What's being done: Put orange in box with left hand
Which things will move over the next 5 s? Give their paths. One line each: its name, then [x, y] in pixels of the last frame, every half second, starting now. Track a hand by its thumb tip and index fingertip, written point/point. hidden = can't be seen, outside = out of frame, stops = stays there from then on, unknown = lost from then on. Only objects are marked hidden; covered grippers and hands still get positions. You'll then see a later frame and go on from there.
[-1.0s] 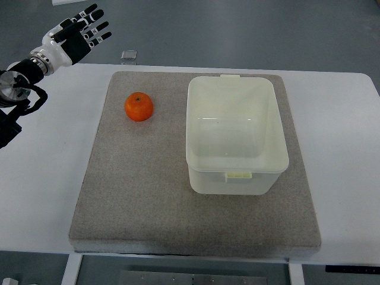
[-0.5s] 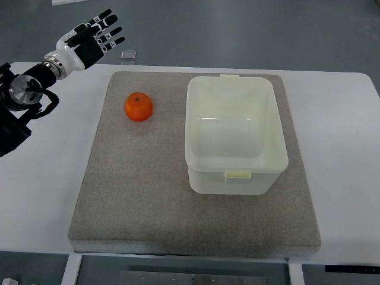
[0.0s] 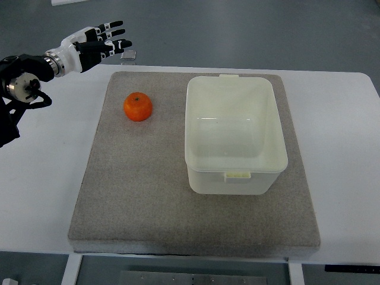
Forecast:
orange: [138, 107] [138, 107] [138, 107] [138, 107] [138, 107] [137, 107] [141, 55] [207, 66] [222, 101] [229, 122] [226, 129]
black and white robot hand: [131, 43]/[122, 23] [134, 77]/[136, 40] [127, 112]/[143, 74] [128, 121]/[148, 84] [134, 123]/[153, 97] [134, 122]/[149, 97] [137, 75]/[156, 43] [196, 88]/[228, 55] [211, 120]/[243, 95] [218, 139]/[249, 116] [216, 135]/[255, 107]

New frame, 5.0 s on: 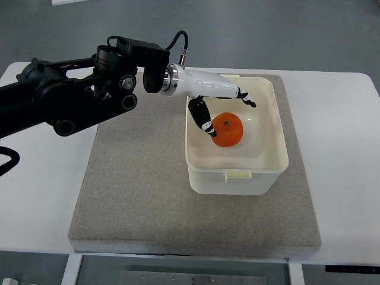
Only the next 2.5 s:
orange: [226, 129] [238, 128] [241, 127] stops
black and white robot hand: [216, 135]/[255, 106] [213, 102]/[253, 51] [178, 75]/[191, 26] [152, 54]/[148, 21] [132, 39]/[126, 20] [118, 28]/[112, 20]

